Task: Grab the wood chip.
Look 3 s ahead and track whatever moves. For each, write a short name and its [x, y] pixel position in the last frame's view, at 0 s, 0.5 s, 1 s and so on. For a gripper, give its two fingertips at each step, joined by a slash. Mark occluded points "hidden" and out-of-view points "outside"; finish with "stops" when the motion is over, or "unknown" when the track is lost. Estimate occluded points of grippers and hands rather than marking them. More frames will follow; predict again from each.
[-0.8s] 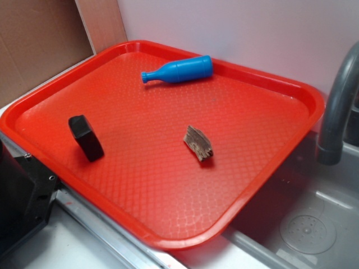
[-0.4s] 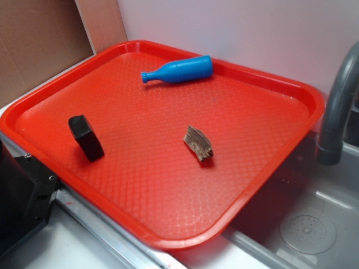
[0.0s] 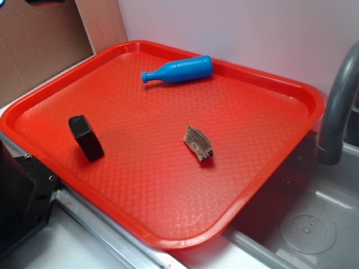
brown wood chip: [198, 143] [198, 143] [198, 143] [198, 143] [200, 141] [191, 125] [139, 55]
robot's right gripper: outside/[47, 1] [51, 59]/[111, 37] [137, 110]/[189, 86] [178, 145]/[226, 129] [200, 154]/[231, 145] [193, 142]/[217, 137] [140, 69]/[163, 71]

